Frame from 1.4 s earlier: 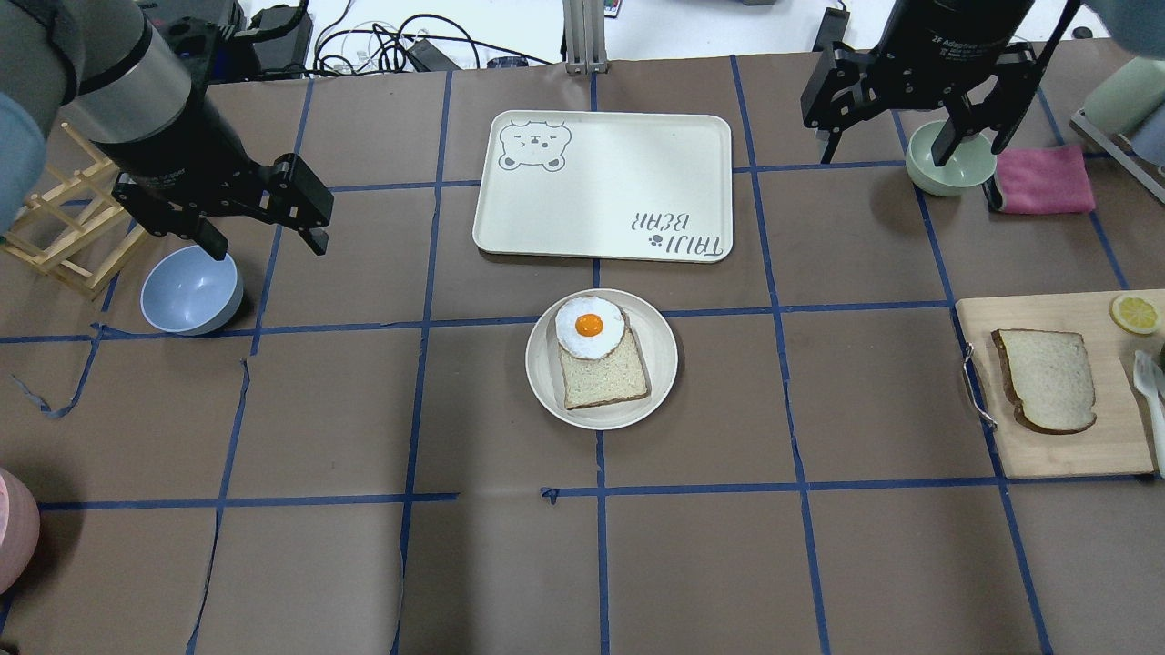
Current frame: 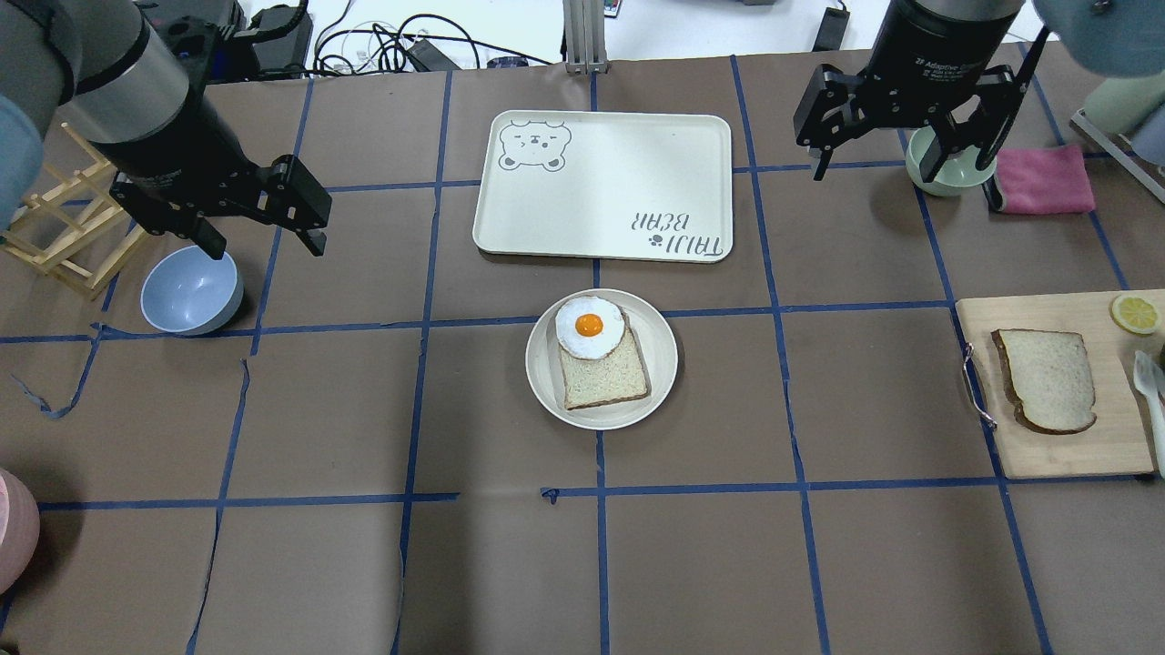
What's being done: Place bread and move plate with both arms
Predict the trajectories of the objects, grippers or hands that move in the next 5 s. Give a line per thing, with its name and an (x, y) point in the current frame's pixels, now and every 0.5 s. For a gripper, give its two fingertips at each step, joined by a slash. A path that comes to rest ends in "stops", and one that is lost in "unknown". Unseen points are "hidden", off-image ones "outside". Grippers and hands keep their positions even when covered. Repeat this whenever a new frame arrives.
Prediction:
robot's right gripper: (819, 173)/(918, 176) (823, 168)/(922, 171) (823, 176)/(922, 179) (839, 227)/(931, 227) (912, 294)/(998, 296) (964, 336)/(1044, 334) (985, 365)/(1050, 361) (987, 382)/(1045, 378) (999, 392)/(1055, 389) (1003, 398)/(1048, 397) (1028, 401)/(1033, 401)

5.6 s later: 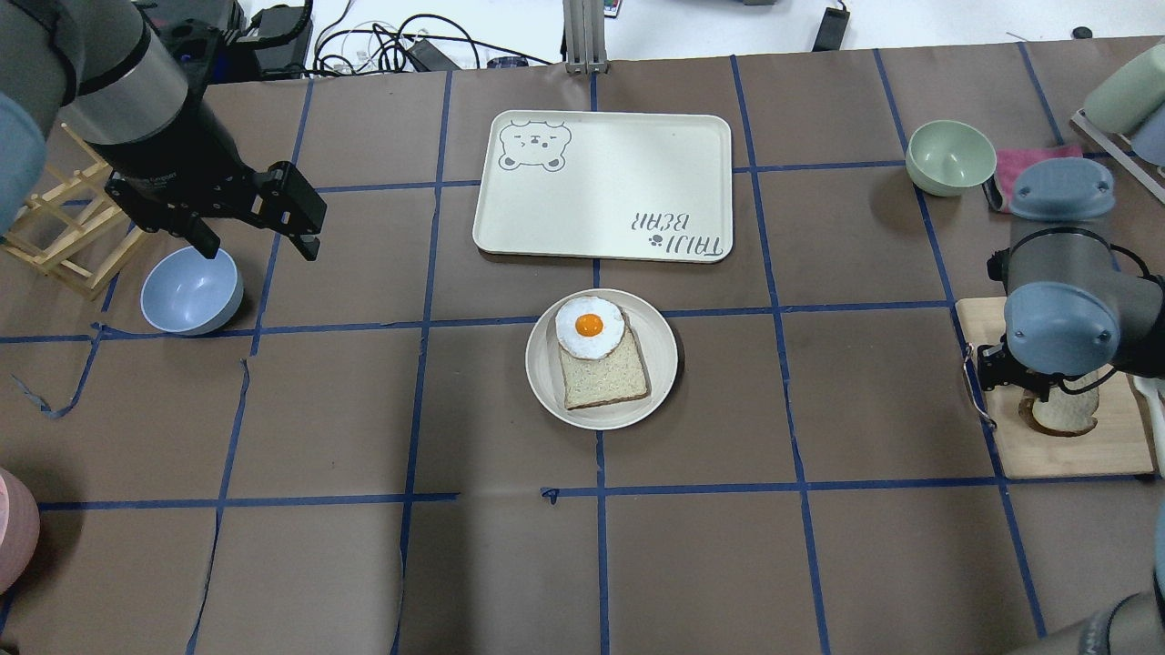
dark-crusted bread slice: (1058, 382) (1063, 373) (1065, 356) (1079, 304) (989, 246) (836, 249) hidden hidden hidden (590, 338) (590, 338)
robot's right gripper: (1036, 396)/(1040, 396) (1054, 379)/(1056, 378) (1072, 355)/(1074, 355) (1102, 297)/(1105, 297) (1010, 235)/(1012, 234) (820, 252)/(822, 251) (688, 307)/(690, 307) (646, 334)/(647, 334) (626, 341)/(628, 340) (578, 334)/(628, 324) (636, 243)/(713, 229)

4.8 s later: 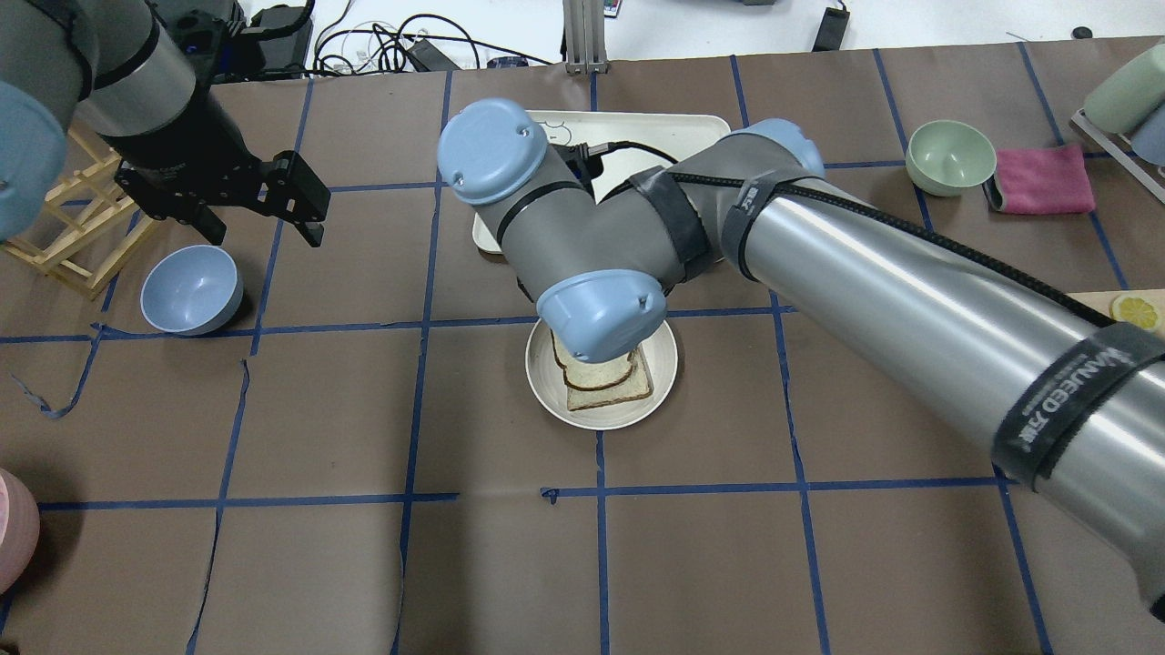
dark-crusted bread slice: (590, 338) (590, 338) (590, 338) (590, 338) (590, 338) (590, 338) (590, 338) (586, 344) (591, 325) (599, 299) (597, 263)
round white plate: (601, 358) (601, 358) (601, 358) (601, 358) (601, 358) (601, 358) (601, 358) (596, 365) (599, 346) (602, 318) (601, 281)
pale square bread slice: (603, 362) (603, 362) (603, 362) (603, 362) (603, 362) (603, 362) (603, 362) (597, 368) (599, 348) (604, 321) (602, 287)
robot's left gripper: (224, 237)/(314, 238) (228, 232)/(317, 233) (248, 256)/(334, 256) (357, 292)/(429, 283) (438, 324)/(501, 316) (483, 351)/(532, 346) (503, 371)/(542, 368) (517, 374)/(532, 372) (526, 348)/(531, 347) (526, 307)/(529, 306) (511, 241)/(514, 240)
robot's right gripper: (578, 294)/(648, 279) (728, 190)/(811, 174) (789, 145)/(882, 134) (786, 136)/(882, 136) (783, 152)/(878, 153) (783, 153)/(877, 154) (781, 153)/(876, 155) stops

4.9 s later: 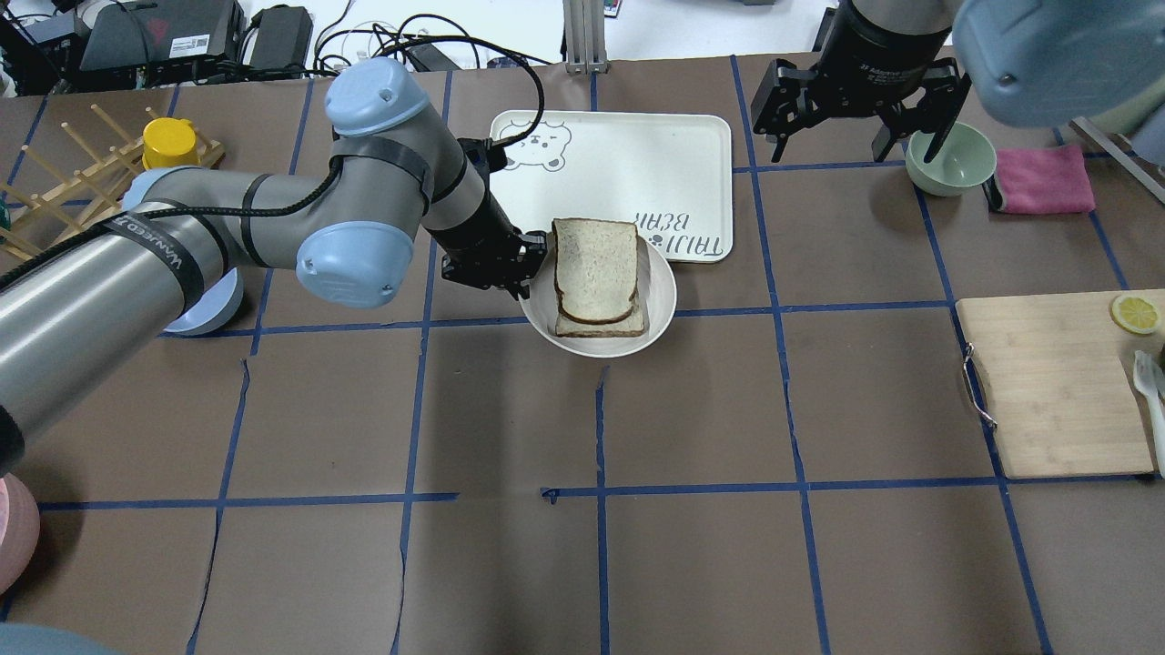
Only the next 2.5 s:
dark-crusted bread slice: (595, 271) (603, 235) (612, 199) (619, 167) stops
round white plate: (599, 289) (606, 251) (614, 213) (621, 180) stops
pale square bread slice: (601, 295) (608, 257) (616, 219) (623, 186) stops
robot's left gripper: (513, 263)/(516, 263) (519, 186)/(522, 186) (536, 169)/(538, 169) (535, 168)/(554, 165) (473, 138)/(527, 124) (386, 128)/(452, 116)

